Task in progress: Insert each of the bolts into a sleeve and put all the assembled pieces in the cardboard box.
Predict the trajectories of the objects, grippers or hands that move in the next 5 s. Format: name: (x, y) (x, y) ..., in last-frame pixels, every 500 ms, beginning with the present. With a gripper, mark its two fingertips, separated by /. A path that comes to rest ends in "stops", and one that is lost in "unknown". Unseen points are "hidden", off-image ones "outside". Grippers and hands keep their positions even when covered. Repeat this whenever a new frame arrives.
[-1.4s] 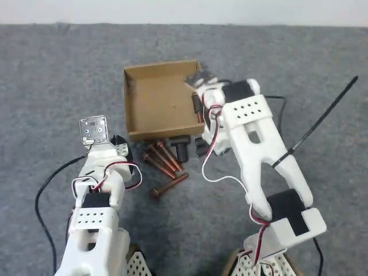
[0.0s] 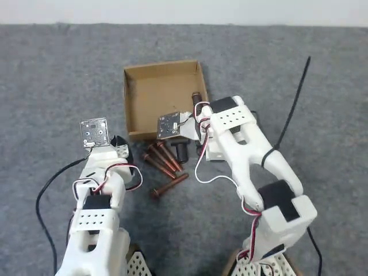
black sleeve: (205, 150) hidden hidden hidden hidden (237, 158) (248, 166) (254, 171) stops
left gripper: (112, 137)/(116, 136) (112, 137)/(115, 136) (112, 136)/(115, 135) (112, 136)/(115, 135) (112, 136)/(115, 135) (112, 136)/(115, 135) (115, 144)/(121, 143) (132, 159)/(139, 159) (158, 178)/(167, 182) (153, 182)/(165, 185) (148, 180)/(160, 182)
right gripper: (205, 155)/(205, 141) (204, 155)/(204, 143) (204, 155)/(203, 144) (204, 154)/(203, 144) (211, 150)/(216, 142) (235, 163)/(244, 159) (244, 170)/(254, 167) (250, 175)/(259, 172) stops

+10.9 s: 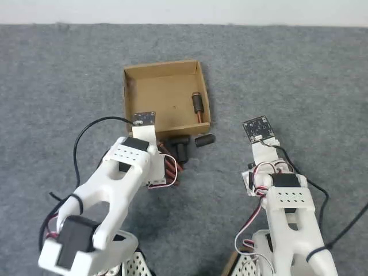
black sleeve: (254, 171) (254, 171) (254, 171) (254, 171) (254, 171) (248, 162) (238, 148) (229, 133) (221, 116) (208, 101) (191, 107)
copper bolt: (160, 179) (155, 177) (151, 174) (151, 174) (147, 174) (141, 172) (135, 170) (129, 169) stops
left gripper: (145, 175)/(157, 174) (140, 170)/(153, 166) (137, 166)/(150, 160) (139, 170)/(152, 165) (140, 166)/(148, 163) (135, 163)/(142, 160) (129, 161)/(137, 159) (124, 160)/(131, 159) stops
right gripper: (250, 175)/(259, 172) (250, 175)/(259, 172) (250, 175)/(259, 172) (250, 175)/(259, 172) (250, 175)/(259, 172) (244, 165)/(254, 162) (234, 149)/(244, 145) (224, 132)/(234, 129) (216, 116)/(227, 112) (201, 104)/(213, 100) (185, 110)/(197, 106)

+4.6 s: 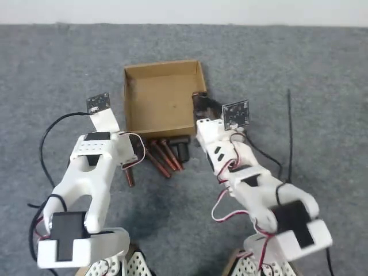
black sleeve: (202, 100) (188, 109) (197, 127) (200, 135) (201, 139) (200, 139) (199, 140) (198, 141) (198, 141) (198, 141) hidden
copper bolt: (127, 168) (127, 168) (127, 168) (127, 168) (125, 158) (124, 133) (132, 107) (151, 98) (170, 88) (182, 91) (189, 101)
left gripper: (121, 160)/(129, 158) (121, 160)/(129, 158) (121, 160)/(129, 158) (121, 159)/(129, 158) (119, 149)/(127, 147) (117, 127)/(125, 124) (126, 102)/(134, 100) (146, 93)/(154, 92) (166, 84)/(174, 84) (177, 87)/(186, 88) (184, 98)/(193, 100)
right gripper: (196, 103)/(208, 99) (182, 112)/(194, 108) (190, 129)/(202, 125) (193, 138)/(206, 133) (194, 141)/(208, 137) (193, 142)/(207, 137) (192, 143)/(206, 139) stops

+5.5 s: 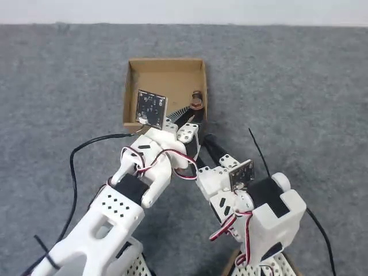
black sleeve: hidden hidden hidden hidden hidden hidden (197, 142) (197, 142) (200, 138) (205, 129) (200, 109)
copper bolt: (195, 112) (195, 116) (195, 127) (195, 131) (195, 133) (196, 137) (197, 139) (197, 139) (200, 136) (205, 127) (200, 108)
left gripper: (191, 109)/(200, 112) (191, 113)/(200, 115) (191, 124)/(200, 128) (190, 128)/(199, 132) (190, 129)/(200, 133) (190, 126)/(207, 134) (183, 127)/(205, 136) (144, 128)/(168, 131) (106, 130)/(130, 127) (110, 146)/(133, 142) (112, 152)/(134, 148)
right gripper: (191, 144)/(204, 140) (190, 144)/(204, 141) (190, 144)/(204, 141) (190, 145)/(204, 141) (190, 145)/(204, 141) (191, 144)/(204, 140) (191, 144)/(204, 140) (191, 144)/(204, 139) (194, 139)/(207, 135) (199, 129)/(211, 125) (193, 110)/(206, 105)

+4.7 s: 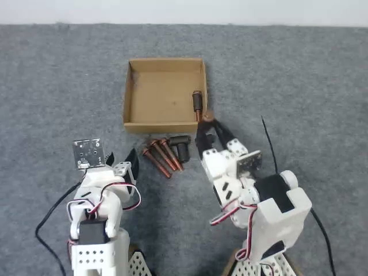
black sleeve: (207, 125) (195, 99) (187, 88) hidden hidden hidden hidden (186, 105) stops
copper bolt: (207, 124) (195, 98) (187, 89) (184, 90) (185, 96) (186, 102) hidden (187, 108) stops
left gripper: (112, 152)/(134, 148) (112, 152)/(134, 148) (112, 153)/(122, 151) (112, 153)/(116, 152) stops
right gripper: (201, 125)/(213, 121) (188, 99)/(200, 94) (181, 91)/(192, 86) (179, 93)/(190, 88) (181, 99)/(191, 95) (182, 106)/(192, 102) (184, 106)/(195, 102) (195, 123)/(206, 118) (213, 149)/(223, 141) (216, 155)/(225, 146) (210, 142)/(219, 134)

